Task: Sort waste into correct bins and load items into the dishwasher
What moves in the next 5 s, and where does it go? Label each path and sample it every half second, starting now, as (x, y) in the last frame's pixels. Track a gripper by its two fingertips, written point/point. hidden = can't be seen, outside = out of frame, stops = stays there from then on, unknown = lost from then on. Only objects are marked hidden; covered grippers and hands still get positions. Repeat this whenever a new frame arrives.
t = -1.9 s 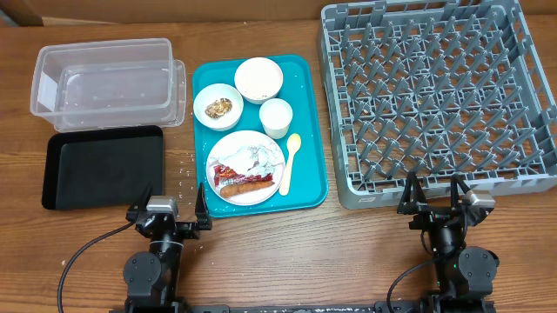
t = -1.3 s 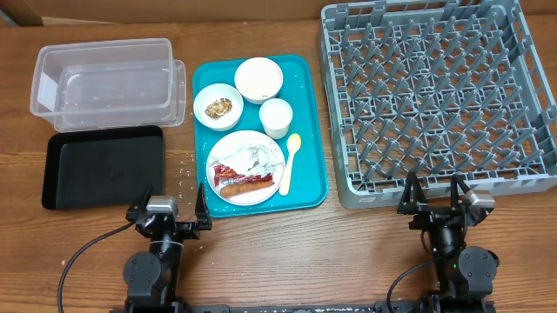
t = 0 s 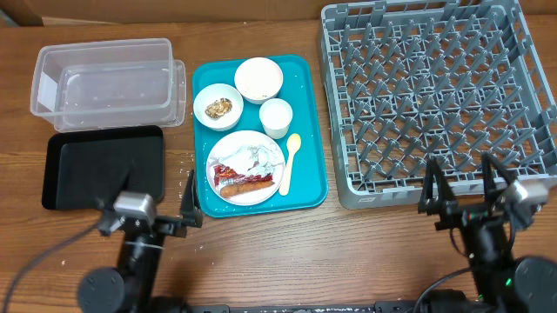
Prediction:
crumpled white napkin: (252, 160) (252, 160) (252, 160) (255, 161) (217, 82) (157, 79) (133, 90) stops
white cup: (276, 117) (276, 117) (276, 117) (286, 120) (291, 122) stops
robot's left gripper: (135, 160)/(192, 168) (178, 120)/(226, 131) (230, 157)/(267, 166) (248, 167)/(248, 167) (229, 92)/(229, 92) (100, 66)/(144, 54) (199, 125)/(235, 128) (237, 159)/(265, 169) (248, 173)/(248, 173) (235, 142)/(261, 158) (247, 167)/(265, 183)
robot's right gripper: (431, 157)/(484, 151) (407, 122)/(453, 121) (395, 133)/(437, 136) (392, 137)/(433, 141) (392, 137)/(433, 142) (390, 137)/(431, 142) (389, 136)/(430, 141) (385, 141)/(425, 147) stops

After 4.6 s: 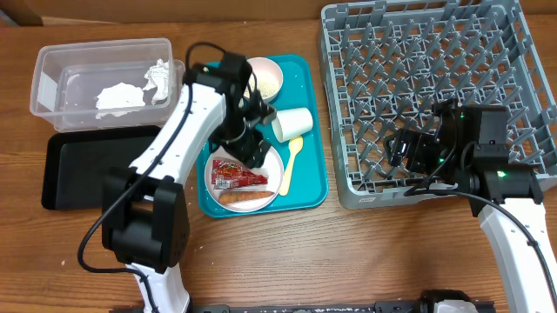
red wrapper: (238, 177) (233, 179) (207, 190) (210, 187) (210, 187) (210, 191) (210, 166) (170, 86) (143, 82) (143, 90) (143, 90)
robot's left gripper: (235, 150)/(261, 167) (253, 173)/(261, 180) (255, 136)/(255, 136) (204, 136)/(222, 138) (211, 152)/(232, 160) (215, 173)/(229, 178) (220, 162)/(221, 162) (153, 37)/(153, 37) (134, 70)/(146, 68) (124, 72)/(161, 63) (238, 103)/(270, 101)

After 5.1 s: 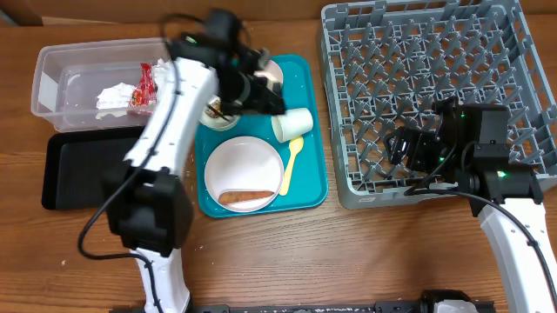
white cup: (292, 124) (292, 124) (294, 125) (296, 125) (297, 122) (291, 103) (305, 104) (311, 109) (310, 111) (299, 104) (289, 98)
robot's left gripper: (258, 115)/(289, 114) (271, 120)/(297, 116) (280, 115)/(295, 112) (301, 111)/(302, 111) (296, 116)/(296, 116) (266, 85)/(266, 85) (294, 96)/(294, 96) (305, 107)/(305, 107) (303, 101)/(303, 100) (304, 98)/(304, 98) (298, 98)/(301, 96)
robot's right gripper: (385, 141)/(425, 147) (385, 142)/(424, 149) (385, 142)/(424, 149) (385, 142)/(424, 149) (385, 142)/(424, 148) (358, 113)/(387, 105) (319, 127)/(339, 108) (316, 122)/(329, 106) (318, 121)/(328, 107) (315, 122)/(320, 113) (328, 118)/(342, 102)

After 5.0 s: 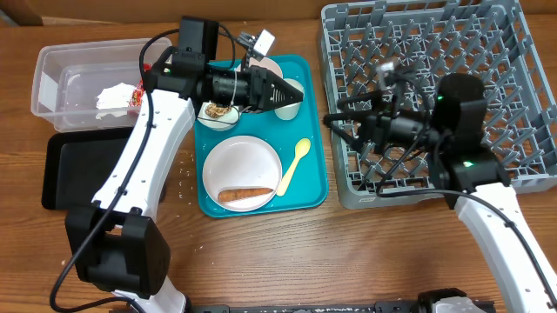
white cup: (288, 98) hidden hidden hidden hidden (291, 80) (306, 90) (312, 101) (312, 102) (322, 99) (357, 92)
robot's left gripper: (300, 97)/(302, 96) (270, 79)/(296, 96) (288, 91)/(300, 117) (292, 106)/(296, 114) (287, 116)/(287, 116) (296, 80)/(296, 80) (311, 86)/(311, 86) (319, 93)/(319, 92) stops
robot's right gripper: (325, 120)/(338, 103) (375, 114)/(395, 113) (375, 122)/(399, 123) (376, 122)/(400, 123) (376, 122)/(400, 123) (362, 114)/(382, 106) (330, 110)/(346, 88) (319, 115)/(332, 92) (319, 114)/(328, 96) (331, 110)/(338, 93) (370, 97)/(377, 83)

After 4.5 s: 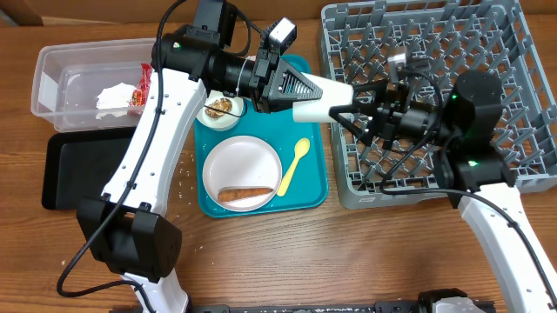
white cup: (323, 99) (360, 91) (387, 95) (398, 127) (398, 157) stops
robot's left gripper: (320, 95)/(320, 92) (320, 95)/(320, 92) (321, 86)/(321, 84) (261, 77)/(268, 76) (232, 85)/(239, 85) (225, 87)/(245, 86) (214, 128)/(245, 131) (230, 180)/(259, 192) (234, 191)/(251, 201) (241, 192)/(243, 193) (176, 138)/(179, 137)
robot's right gripper: (332, 110)/(340, 93) (373, 96)/(381, 82) (391, 104)/(404, 108) (399, 125)/(427, 130) (394, 148)/(421, 153) (389, 150)/(428, 156) (364, 129)/(401, 134) (359, 126)/(397, 129) stops

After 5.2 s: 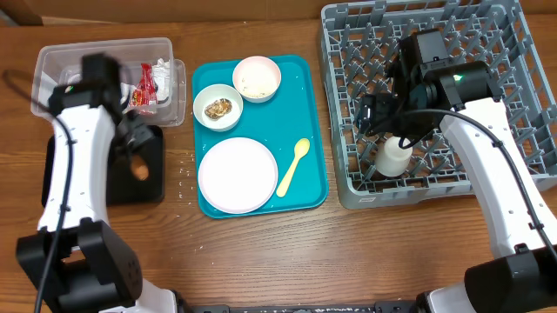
carrot: (138, 163) (135, 180) stops
pink bowl of rice: (257, 78) (257, 78) (257, 78) hidden hidden (257, 78) hidden (243, 77) (190, 107) (137, 137) (104, 155)
robot's left gripper: (132, 154)/(135, 152) (113, 178)/(130, 161) (135, 114)/(165, 100) (255, 68)/(284, 90) (266, 84)/(279, 97) (269, 94)/(276, 101) (273, 102)/(275, 104) (272, 80)/(272, 80) (220, 86)/(221, 86) (149, 124)/(149, 124) (125, 147)/(125, 147)

